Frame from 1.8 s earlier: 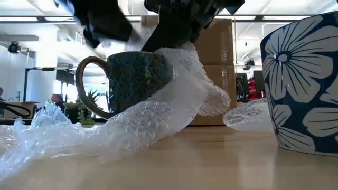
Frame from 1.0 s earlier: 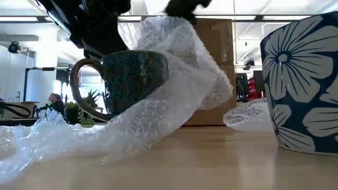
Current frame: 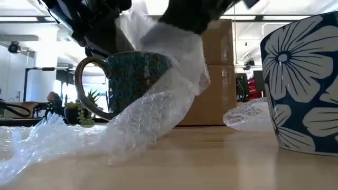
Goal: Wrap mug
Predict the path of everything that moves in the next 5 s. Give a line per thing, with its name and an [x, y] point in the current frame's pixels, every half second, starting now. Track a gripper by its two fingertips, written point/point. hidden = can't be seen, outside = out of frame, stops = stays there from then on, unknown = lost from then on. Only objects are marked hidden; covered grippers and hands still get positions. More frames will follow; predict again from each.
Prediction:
speckled green mug: [133, 92] [134, 92] [133, 92] [129, 92] [119, 93] [119, 93] [119, 93] [120, 92] [119, 92] [119, 92] [125, 90]
bubble wrap sheet: [119, 106] [117, 110] [114, 115] [117, 110] [110, 109] [111, 108] [112, 107] [112, 103] [112, 103] [114, 103] [117, 105]
left gripper: [137, 63]/[108, 69] [132, 22]/[95, 33] [135, 59]/[108, 65] [132, 60]/[107, 68] [127, 57]/[108, 61] [128, 56]/[108, 61] [129, 56]/[108, 61] [117, 30]/[90, 25] [119, 42]/[96, 52] [120, 57]/[95, 65] [125, 56]/[102, 60]
right gripper: [140, 42]/[153, 47] [153, 55]/[169, 61] [158, 55]/[172, 60] [200, 52]/[188, 42] [193, 83]/[183, 71] [173, 63]/[178, 67] [152, 43]/[172, 63] [151, 42]/[173, 62] [151, 42]/[173, 62] [155, 42]/[174, 59] [154, 48]/[173, 60]

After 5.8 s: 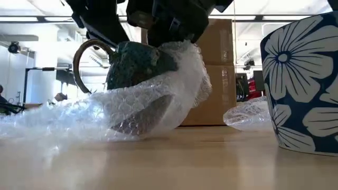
speckled green mug: [134, 87] [138, 88] [142, 90] [145, 91] stops
bubble wrap sheet: [120, 107] [117, 108] [113, 110] [110, 112] [113, 116] [116, 122] [118, 128] [119, 131] [116, 130] [106, 125] [103, 93]
left gripper: [132, 54]/[112, 52] [133, 55]/[109, 56] [134, 55]/[106, 60] [135, 56]/[104, 63] [135, 57]/[104, 63] [110, 58]/[82, 63] [48, 61]/[27, 63] outside outside outside [100, 26]/[87, 32]
right gripper: [153, 57]/[170, 61] [155, 57]/[171, 61] [156, 56]/[172, 60] [157, 56]/[172, 60] [155, 56]/[171, 60] [170, 55]/[182, 52] [210, 53]/[210, 32] [224, 58]/[224, 32] [221, 63]/[226, 36] [218, 71]/[220, 43] [216, 74]/[209, 49]

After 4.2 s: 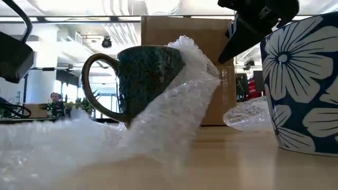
speckled green mug: [144, 94] [144, 94] [147, 93] [147, 94] [148, 95] [148, 95] [149, 94] [151, 94] stops
bubble wrap sheet: [114, 130] [100, 121] [105, 74] [100, 77] [95, 80] [95, 80] [97, 79] [101, 80] [101, 82] [102, 85] [110, 86]
left gripper: outside outside [100, 26]/[87, 32] [125, 37]/[112, 43] [149, 49]/[136, 55] [151, 48]/[137, 54] [150, 45]/[130, 49] [111, 44]/[96, 42] [126, 48]/[108, 48] [140, 51]/[120, 55] [131, 60]/[115, 62]
right gripper: [220, 63]/[226, 36] [217, 77]/[215, 49] [215, 72]/[205, 50] [200, 55]/[206, 41] [185, 37]/[207, 33] [157, 47]/[174, 58] [164, 50]/[181, 63] [166, 48]/[184, 61] [166, 40]/[188, 50] [166, 33]/[192, 38] [167, 34]/[192, 40]

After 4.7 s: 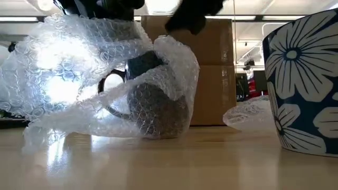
speckled green mug: [151, 95] [154, 95] [157, 94] [160, 94] [161, 94] [162, 95] [164, 95] stops
bubble wrap sheet: [102, 85] [115, 86] [127, 87] [139, 88] [146, 88] [154, 89] [161, 89] [164, 88] [163, 87] [162, 87] [165, 87]
left gripper: [146, 53]/[125, 57] [120, 65]/[108, 65] [95, 77]/[91, 72] [70, 89]/[74, 80] [98, 76]/[89, 76] [127, 64]/[104, 72] [155, 52]/[119, 68] [165, 41]/[116, 53] [138, 44]/[97, 46] [113, 67]/[84, 63] [134, 64]/[101, 67]
right gripper: [166, 30]/[193, 34] [168, 37]/[192, 44] [169, 45]/[190, 54] [171, 53]/[188, 64] [164, 48]/[186, 57] [157, 43]/[183, 50] [150, 38]/[181, 42] [168, 52]/[187, 60] [172, 55]/[188, 63] [172, 55]/[188, 63] [179, 55]/[192, 62]

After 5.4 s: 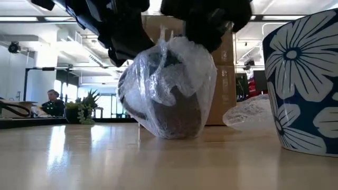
speckled green mug: [167, 94] [167, 94] [168, 94] [171, 94] [172, 94] [174, 93] [177, 93] stops
bubble wrap sheet: [169, 88] [168, 89] [169, 87] [171, 88] [172, 88] [174, 88] [177, 87] stops
left gripper: [161, 57]/[121, 66] [161, 57]/[121, 66] [157, 49]/[119, 62] [164, 57]/[123, 70] [166, 57]/[124, 70] [169, 56]/[125, 69] [166, 23]/[118, 46] [170, 45]/[126, 64] [173, 53]/[128, 68] [174, 41]/[125, 60] [171, 47]/[123, 63]
right gripper: [186, 55]/[196, 61] [169, 44]/[182, 50] [173, 56]/[188, 61] [181, 43]/[188, 46] [173, 40]/[185, 46] [187, 56]/[201, 62] [190, 55]/[204, 61] [189, 46]/[199, 51] [190, 50]/[202, 55] [188, 51]/[200, 56] [181, 48]/[192, 52]

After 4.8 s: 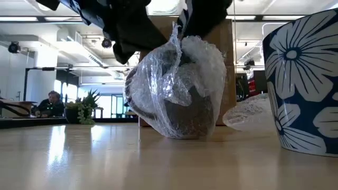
left gripper: [170, 46]/[124, 63] [172, 47]/[123, 63] [172, 48]/[123, 63] [170, 49]/[123, 63] [169, 49]/[123, 63] [170, 48]/[123, 63] [170, 47]/[123, 62] [171, 52]/[124, 66] [172, 55]/[124, 69] stops
right gripper: [181, 44]/[190, 47] [181, 53]/[195, 58] [180, 49]/[191, 53] [184, 52]/[197, 57] [186, 57]/[201, 63] [183, 57]/[199, 63] [181, 57]/[196, 63] [183, 50]/[194, 55] [185, 50]/[196, 54] [188, 58]/[203, 63] [188, 55]/[201, 60]

